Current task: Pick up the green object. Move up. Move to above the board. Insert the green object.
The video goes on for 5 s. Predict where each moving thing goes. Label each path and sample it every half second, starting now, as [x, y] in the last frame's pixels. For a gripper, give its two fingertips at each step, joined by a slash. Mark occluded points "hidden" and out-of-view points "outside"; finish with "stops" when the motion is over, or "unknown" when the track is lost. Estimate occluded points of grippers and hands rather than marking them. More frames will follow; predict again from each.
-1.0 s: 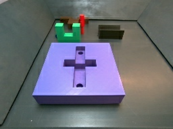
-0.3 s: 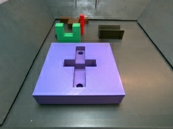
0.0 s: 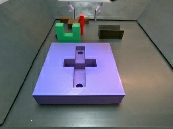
green U-shaped block: [68, 33] [68, 33] [68, 33] [69, 33] [69, 33] [70, 33] [70, 30] [69, 18] [67, 1] hidden hidden
gripper: [94, 19]/[75, 19] [89, 24]/[70, 23] [88, 29]/[69, 28] [82, 32]/[73, 32] [82, 32]/[74, 31] [83, 32]/[75, 31] [83, 30]/[75, 30] [83, 15]/[74, 15] outside outside outside

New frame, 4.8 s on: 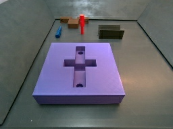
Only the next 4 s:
green U-shaped block: hidden [67, 6] [72, 21] [79, 40] [80, 44] [81, 49] [79, 50] [77, 51] [78, 53]
gripper: outside outside [93, 12]/[77, 12] [100, 35]/[86, 35] [101, 44]/[87, 44] [101, 46]/[87, 47] [98, 46]/[85, 47] [96, 46]/[83, 47] [96, 48]/[83, 49]

